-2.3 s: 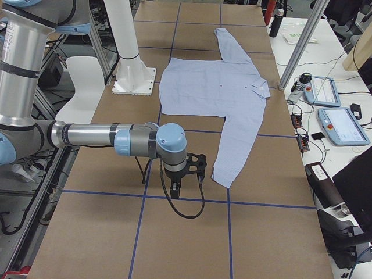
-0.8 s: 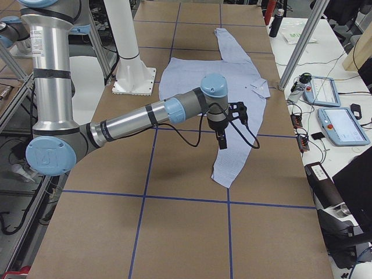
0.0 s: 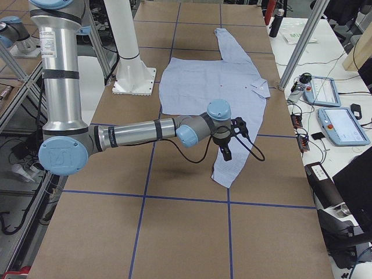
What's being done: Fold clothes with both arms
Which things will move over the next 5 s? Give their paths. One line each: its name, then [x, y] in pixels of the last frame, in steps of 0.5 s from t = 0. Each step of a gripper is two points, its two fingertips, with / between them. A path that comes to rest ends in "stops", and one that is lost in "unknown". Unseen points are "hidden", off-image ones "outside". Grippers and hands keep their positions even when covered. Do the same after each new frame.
light blue shirt: [219, 95] [219, 95] [219, 95] [219, 95] [219, 95] [219, 95] [220, 95] [220, 94] [219, 93] [218, 90] [217, 87]
robot's right gripper: [219, 142]/[226, 158] [219, 153]/[228, 166] [214, 166]/[223, 177] [212, 170]/[221, 180] [212, 174]/[220, 182] [212, 176]/[219, 183] [213, 178]/[218, 183] [216, 178]/[216, 178] [219, 160]/[220, 160] [227, 114]/[227, 114] [228, 82]/[228, 83]

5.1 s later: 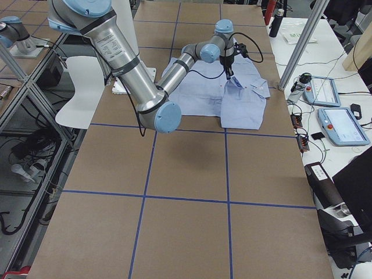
robot's left gripper: outside outside outside outside outside outside outside/[211, 4] [219, 5]/[216, 10] [221, 13]/[219, 18] [221, 24]/[218, 29] [221, 28]/[219, 32]
robot's right gripper: [229, 79]/[229, 79] [232, 61]/[232, 61] [233, 53]/[233, 53] [233, 52]/[233, 54] [232, 45]/[233, 52] [232, 49]/[233, 58] [231, 67]/[235, 77] [223, 99]/[230, 110] [212, 122]/[221, 135] [210, 125]/[219, 138] [210, 125]/[219, 138]

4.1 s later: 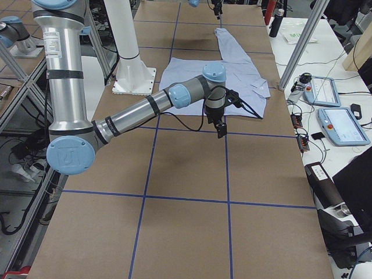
robot's left gripper: [221, 15]/[219, 20] [221, 25]/[219, 30] [220, 29]/[219, 33] [219, 30]/[217, 34] [218, 32]/[217, 33] [217, 32]/[217, 33] [225, 31]/[224, 31] [227, 36]/[227, 37] [227, 51]/[227, 52] [229, 62]/[229, 63] [225, 74]/[229, 77]

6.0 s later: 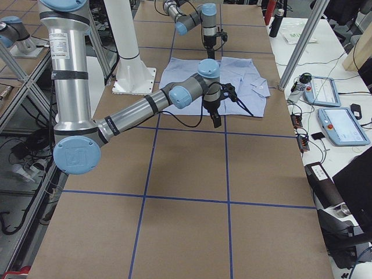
robot's left gripper: [211, 62]/[213, 67] [196, 45]/[196, 50] [189, 40]/[188, 45] [180, 44]/[179, 49] [177, 53]/[176, 57] [175, 57]/[175, 59] [174, 58]/[174, 61] [174, 60]/[174, 62] [174, 60]/[174, 61] stops
robot's right gripper: [210, 113]/[217, 127] [195, 105]/[198, 120] [180, 97]/[180, 111] [171, 97]/[170, 110] [170, 97]/[170, 109] [170, 97]/[170, 109] [170, 97]/[170, 109] [170, 97]/[170, 109] [169, 97]/[168, 110] [168, 101]/[166, 113] [165, 102]/[163, 114]

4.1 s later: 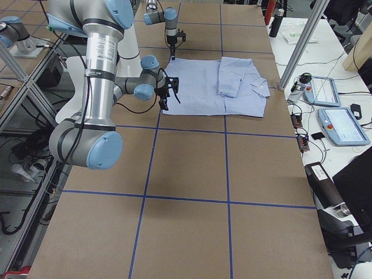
light blue shirt: [213, 87] [213, 87] [213, 87] [212, 87] [212, 87] [212, 87] [212, 87] [212, 86] [211, 85] [206, 81] [202, 78]
robot's left gripper: [174, 60]/[174, 61] [173, 60]/[173, 60] [172, 58]/[172, 58] [172, 57]/[172, 57] [172, 57]/[172, 57] [172, 57]/[172, 57] [172, 57]/[172, 57] [172, 57]/[172, 57] [170, 54]/[170, 54] [160, 39]/[160, 39] [162, 32]/[162, 32]
robot's right gripper: [169, 98]/[168, 110] [168, 101]/[165, 113] [164, 102]/[162, 114] [163, 106]/[162, 115] [164, 110]/[163, 116] [164, 110]/[163, 116] [164, 112]/[163, 115] [164, 113]/[164, 113] [164, 102]/[164, 103] [157, 82]/[157, 82] [164, 76]/[163, 76]

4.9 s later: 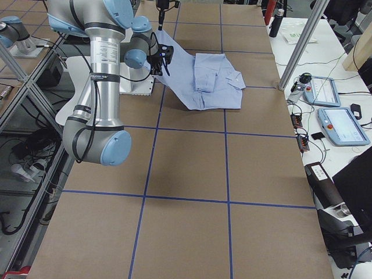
light blue shirt: [201, 77] [205, 79] [210, 80] [213, 82] [215, 83] [217, 83] [219, 83] stops
robot's left gripper: [160, 31]/[160, 31] [182, 35]/[182, 35] [199, 28]/[199, 28] [213, 34]/[213, 34] [226, 46]/[226, 46] [235, 48]/[235, 48] [237, 46]/[237, 46] [232, 41]/[230, 47] [215, 40]/[212, 45] [202, 47]/[199, 50] [199, 55]/[198, 58]
robot's right gripper: [161, 75]/[161, 75] [187, 76]/[187, 76] [203, 70]/[203, 70] [216, 72]/[216, 72] [228, 83]/[228, 83] [240, 92]/[240, 92] [242, 94]/[242, 95] [239, 87]/[239, 95] [234, 83]/[234, 96] stops

